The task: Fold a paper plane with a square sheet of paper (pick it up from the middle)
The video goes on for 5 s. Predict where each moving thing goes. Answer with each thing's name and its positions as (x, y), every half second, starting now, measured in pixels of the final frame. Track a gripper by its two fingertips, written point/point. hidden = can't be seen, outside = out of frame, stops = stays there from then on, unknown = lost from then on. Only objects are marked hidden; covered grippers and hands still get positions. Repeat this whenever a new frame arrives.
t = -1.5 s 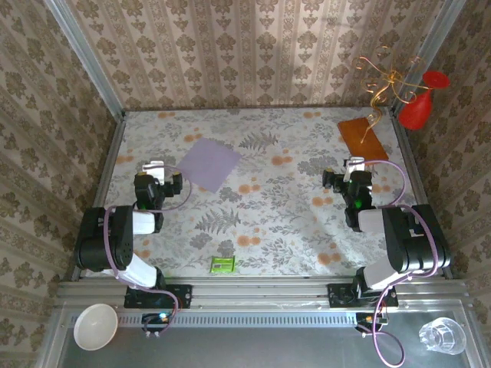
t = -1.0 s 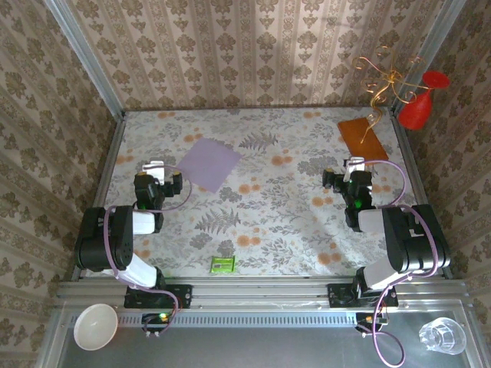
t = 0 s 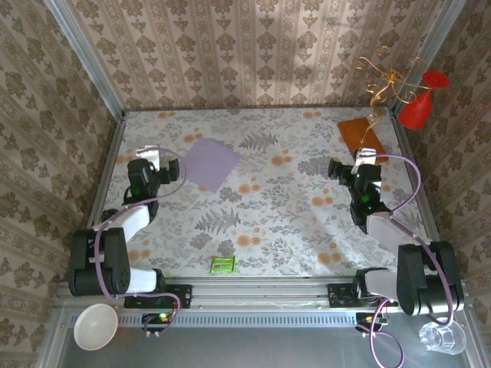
purple paper sheet: (208, 164) (208, 164) (208, 164) (227, 179) (250, 197) (268, 212) (267, 212) (267, 203) stops
robot's left gripper: (144, 160)/(172, 160) (171, 150)/(194, 144) (203, 157)/(214, 150) (214, 159)/(221, 156) (242, 173)/(247, 171) (276, 214)/(278, 214) (246, 205)/(250, 205) (245, 200)/(248, 199) (243, 190)/(249, 189) (245, 200)/(249, 199) (245, 201)/(248, 200)
robot's right gripper: (338, 159)/(367, 162) (326, 154)/(351, 164) (302, 165)/(323, 173) (301, 169)/(322, 177) (303, 167)/(324, 176) (312, 169)/(330, 180) (294, 185)/(305, 189) (283, 196)/(291, 199) (281, 189)/(288, 192) (283, 193)/(289, 195) (281, 194)/(286, 196)

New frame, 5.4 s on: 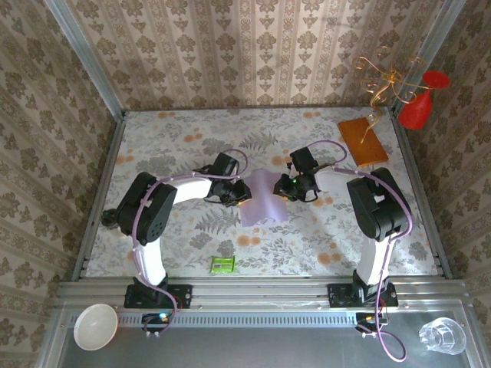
purple paper sheet: (263, 197) (259, 199) (255, 193) (251, 188) (251, 180) (258, 174) (257, 174) (275, 166) (276, 175) (263, 192) (259, 198)
robot's left gripper: (246, 200)/(250, 198) (243, 198)/(256, 188) (241, 198)/(254, 189) (241, 199)/(248, 195) (248, 177)/(253, 173) (252, 170)/(255, 167) (249, 172)/(252, 168) (228, 178)/(239, 167) (214, 182)/(228, 167) (230, 195)/(244, 184) (242, 200)/(256, 193)
robot's right gripper: (276, 193)/(281, 195) (268, 195)/(273, 197) (262, 196)/(266, 198) (263, 195)/(268, 198) (270, 173)/(279, 182) (262, 166)/(268, 174) (266, 170)/(268, 173) (281, 166)/(281, 166) (277, 159)/(277, 159) (261, 186)/(261, 186) (267, 193)/(267, 194)

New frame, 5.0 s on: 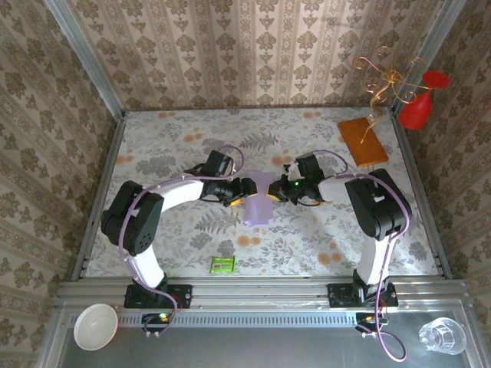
robot's left gripper: (242, 200)/(256, 193) (243, 202)/(253, 198) (242, 203)/(250, 201) (242, 204)/(251, 201) (242, 205)/(252, 202) (242, 205)/(253, 202) (242, 206)/(253, 203) (242, 206)/(253, 203) (243, 203)/(254, 200) (249, 183)/(254, 181) (258, 198)/(259, 198)
robot's right gripper: (267, 193)/(267, 193) (261, 193)/(263, 194) (277, 182)/(283, 186) (281, 184)/(287, 188) (281, 188)/(288, 192) (280, 191)/(286, 195) (269, 193)/(274, 196) (263, 197)/(264, 198) stops

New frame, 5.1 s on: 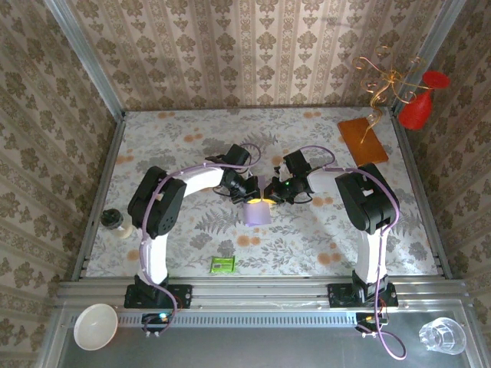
robot's left gripper: (259, 200)/(259, 199) (249, 202)/(249, 201) (243, 193)/(244, 193) (249, 195)/(250, 194) (234, 187)/(234, 187) (251, 190)/(252, 190) (233, 178)/(233, 178) (253, 183)/(254, 183) (232, 173)/(232, 172) (260, 199)/(260, 199) (252, 209)/(253, 209)

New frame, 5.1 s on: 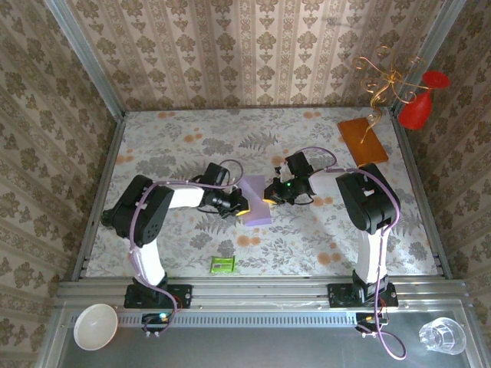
robot's left gripper: (249, 210)/(249, 210) (244, 197)/(245, 196) (247, 202)/(248, 202) (242, 201)/(242, 201) (251, 214)/(251, 213) (238, 212)/(238, 211) (251, 220)/(251, 220) (235, 228)/(236, 228) (240, 194)/(245, 191) (246, 192)/(251, 188) (244, 197)/(248, 193)
robot's right gripper: (266, 201)/(267, 202) (266, 201)/(267, 202) (266, 201)/(267, 202) (266, 201)/(267, 202) (266, 201)/(267, 202) (267, 201)/(267, 202) (267, 201)/(267, 202) (267, 201)/(267, 202) (266, 196)/(270, 198) (280, 197)/(288, 202) (280, 214)/(289, 218)

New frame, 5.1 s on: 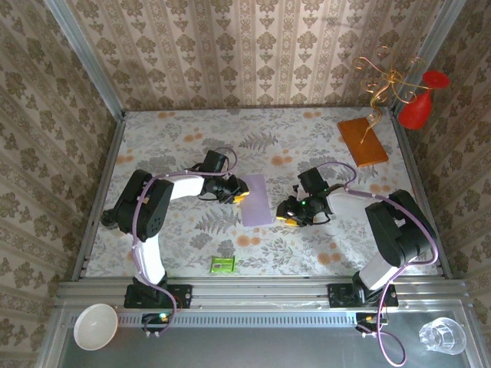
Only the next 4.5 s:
robot's left gripper: (244, 197)/(248, 193) (243, 197)/(248, 193) (244, 197)/(248, 193) (244, 197)/(248, 193) (244, 196)/(248, 193) (243, 186)/(245, 185) (244, 189)/(246, 188) stops
robot's right gripper: (279, 216)/(287, 220) (271, 217)/(279, 221) (270, 219)/(275, 221) (269, 218)/(272, 219) (269, 217)/(270, 217) (269, 217)/(270, 217) (261, 205)/(261, 205) (252, 203)/(252, 203) stops

